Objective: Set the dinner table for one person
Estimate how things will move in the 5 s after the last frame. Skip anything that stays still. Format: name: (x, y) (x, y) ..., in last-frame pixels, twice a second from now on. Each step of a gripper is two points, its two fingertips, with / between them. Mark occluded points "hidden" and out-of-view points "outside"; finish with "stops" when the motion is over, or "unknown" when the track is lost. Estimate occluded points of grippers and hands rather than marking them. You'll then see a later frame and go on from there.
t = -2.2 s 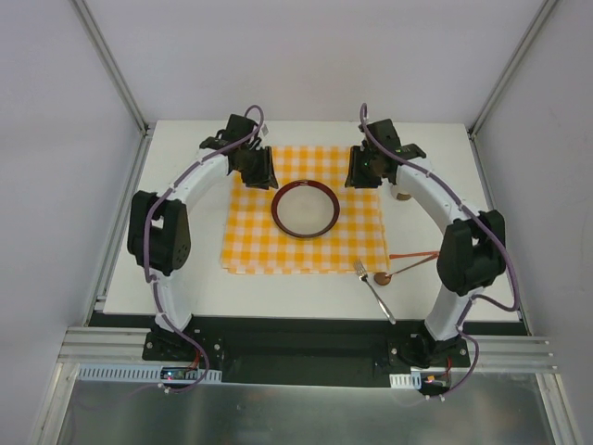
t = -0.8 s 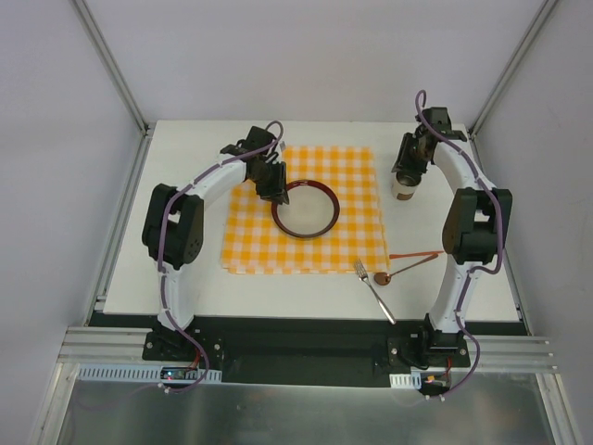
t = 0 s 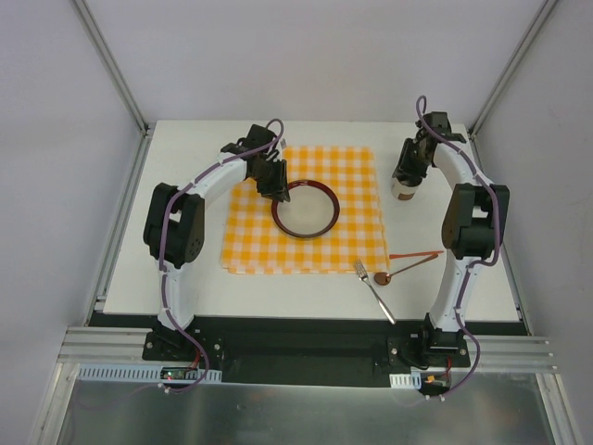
metal cup: (405, 185) (402, 179) (391, 173) (381, 176) (370, 175) (366, 173) (361, 171) stops
robot's left gripper: (284, 200)/(290, 199) (284, 202)/(289, 202) (284, 202)/(289, 202) (283, 201)/(288, 201) (283, 200)/(288, 200) (281, 200)/(286, 199) (283, 200)/(287, 199) (281, 199)/(286, 199) (280, 199)/(288, 198) (278, 190)/(288, 189) (282, 201)/(292, 200)
robot's right gripper: (395, 176)/(401, 178) (398, 174)/(398, 174) (385, 165)/(385, 165) (375, 169)/(375, 169) (364, 168)/(364, 168) (357, 170)/(357, 170) (351, 172)/(351, 172) (350, 173)/(350, 173) (347, 174)/(354, 170) (351, 166)/(365, 159) (361, 183)/(366, 182)

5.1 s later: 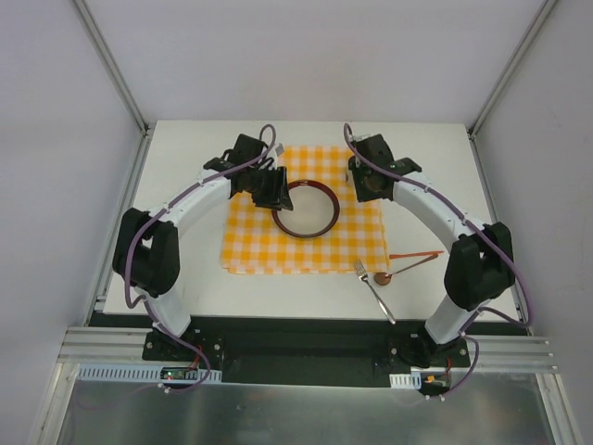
orange plastic knife: (415, 254) (415, 254) (415, 254) hidden hidden hidden hidden hidden hidden hidden (390, 218)
robot's left gripper: (282, 207)/(292, 207) (274, 226)/(284, 225) (276, 221)/(286, 221) stops
robot's right gripper: (361, 196)/(364, 196) (357, 240)/(362, 240) (364, 243)/(373, 243) (389, 259)/(397, 260) (399, 265)/(407, 269) (398, 266)/(405, 269) (397, 261)/(405, 264) (394, 263)/(402, 267) (394, 268)/(400, 272) (393, 271)/(398, 274) (394, 271)/(394, 271)

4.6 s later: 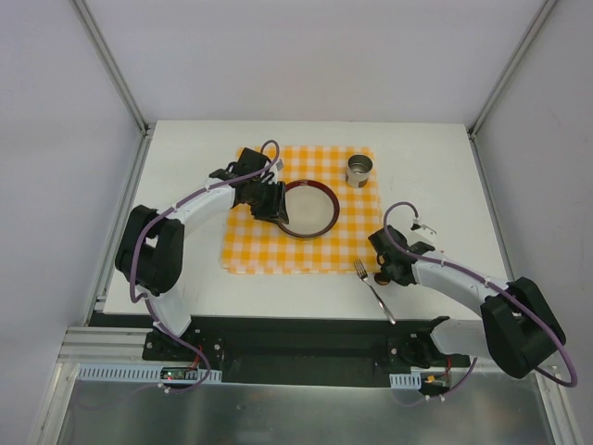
copper spoon: (405, 270) (404, 267) (408, 258) (385, 233) (365, 221) (353, 216) stops
robot's right gripper: (393, 271)/(397, 274) (394, 271)/(394, 271) (403, 265)/(403, 265) (380, 242)/(380, 242) (361, 230)/(361, 230) (352, 228)/(352, 228) (354, 216)/(361, 216) (366, 203)/(373, 201) (381, 202)/(386, 201) (376, 207)/(382, 207) (367, 208)/(372, 208)

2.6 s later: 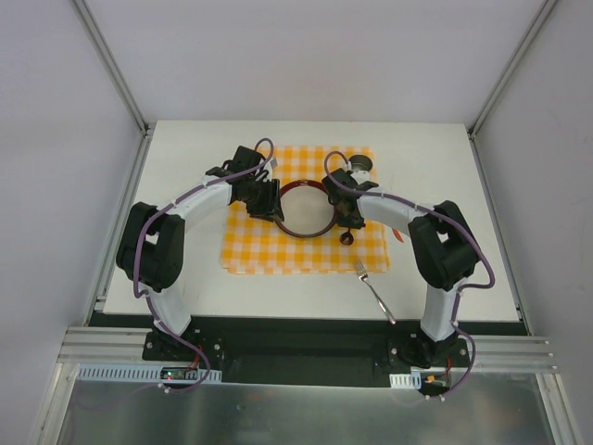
robot's right gripper: (349, 225)/(353, 226) (354, 208)/(362, 207) (370, 204)/(376, 202) (384, 204)/(389, 203) (374, 208)/(379, 208) (361, 202)/(366, 202) (354, 204)/(359, 204) (352, 215)/(357, 215) (351, 210)/(356, 209) (350, 211)/(355, 210) (351, 216)/(356, 215)

